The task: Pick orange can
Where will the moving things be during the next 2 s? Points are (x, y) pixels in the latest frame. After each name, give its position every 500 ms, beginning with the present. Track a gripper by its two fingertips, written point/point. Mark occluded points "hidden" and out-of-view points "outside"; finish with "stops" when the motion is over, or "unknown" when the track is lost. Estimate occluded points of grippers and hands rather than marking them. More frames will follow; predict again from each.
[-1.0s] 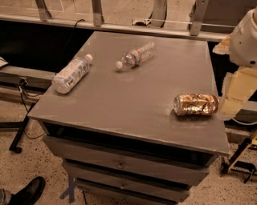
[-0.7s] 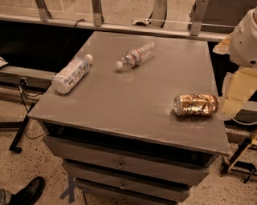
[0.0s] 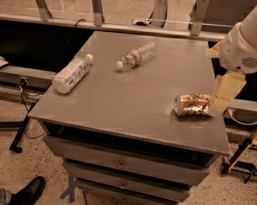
orange can: (196, 105) (196, 105) (196, 105) (195, 102) (193, 94)
robot gripper: (214, 114)/(207, 54) (208, 117)/(205, 64) (204, 121)/(205, 74) (195, 118)/(198, 85) (190, 105)/(194, 86)

